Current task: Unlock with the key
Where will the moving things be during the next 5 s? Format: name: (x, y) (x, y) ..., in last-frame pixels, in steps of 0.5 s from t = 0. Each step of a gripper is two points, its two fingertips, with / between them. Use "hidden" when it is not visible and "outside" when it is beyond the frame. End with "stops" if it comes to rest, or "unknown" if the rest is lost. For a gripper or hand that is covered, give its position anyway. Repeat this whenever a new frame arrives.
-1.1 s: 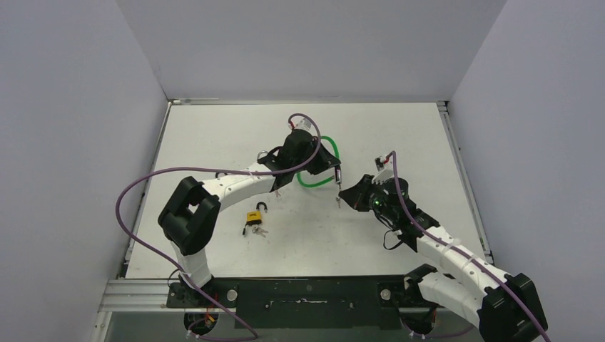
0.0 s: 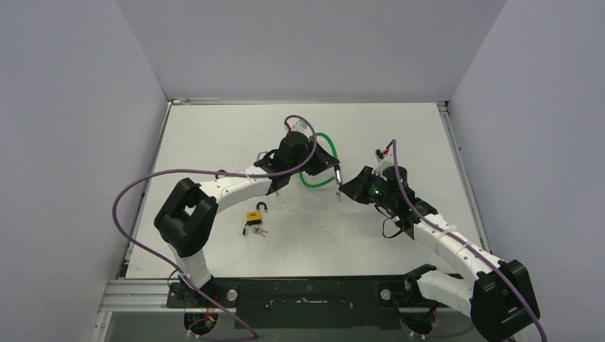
green cable lock with keys: (320, 161) (320, 154) (324, 149) (331, 145) (337, 140) (340, 150) (340, 153) (338, 154) (337, 157) (336, 160) (336, 163)
robot's left gripper: (339, 162)/(340, 161) (338, 157)/(339, 157) (338, 150)/(338, 149) (340, 144)/(341, 144) (344, 136)/(344, 136) (347, 141)/(346, 141) (344, 143)/(344, 143) (341, 142)/(341, 141) (339, 147)/(339, 146) (337, 146)/(337, 145) (335, 152)/(335, 151)
robot's right gripper: (340, 188)/(340, 188) (340, 183)/(340, 183) (339, 178)/(339, 178) (342, 174)/(342, 174) (345, 168)/(345, 168) (353, 161)/(350, 162) (358, 172)/(367, 169) (340, 181)/(349, 171) (332, 177)/(336, 173) (330, 177)/(332, 175) (332, 183)/(334, 181)

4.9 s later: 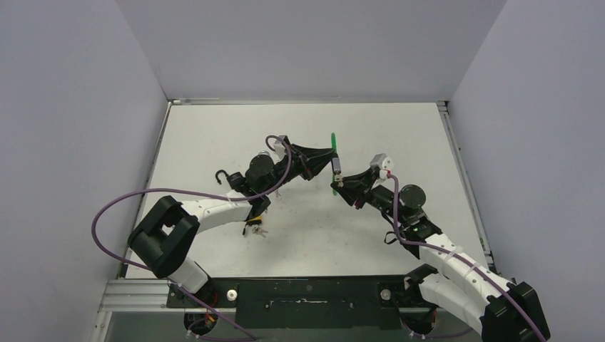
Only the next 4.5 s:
green cable lock with keys: (336, 163) (336, 158) (329, 163) (333, 176) (343, 171) (344, 170) (344, 170) (343, 172) (334, 178) (333, 180)
robot's left gripper: (335, 151)/(335, 151) (331, 147)/(331, 147) (321, 150)/(321, 150) (317, 175)/(317, 175) (316, 187)/(316, 187) (302, 194)/(304, 193) (266, 187)/(284, 182) (238, 176)/(261, 172) (226, 178)/(251, 174) (205, 175)/(232, 169)
robot's right gripper: (332, 182)/(334, 181) (334, 187)/(336, 186) (337, 188)/(339, 186) (357, 189)/(359, 189) (374, 180)/(374, 180) (356, 184)/(367, 184) (321, 189)/(334, 186) (308, 193)/(314, 191) (301, 201)/(303, 200) (325, 171)/(346, 165)

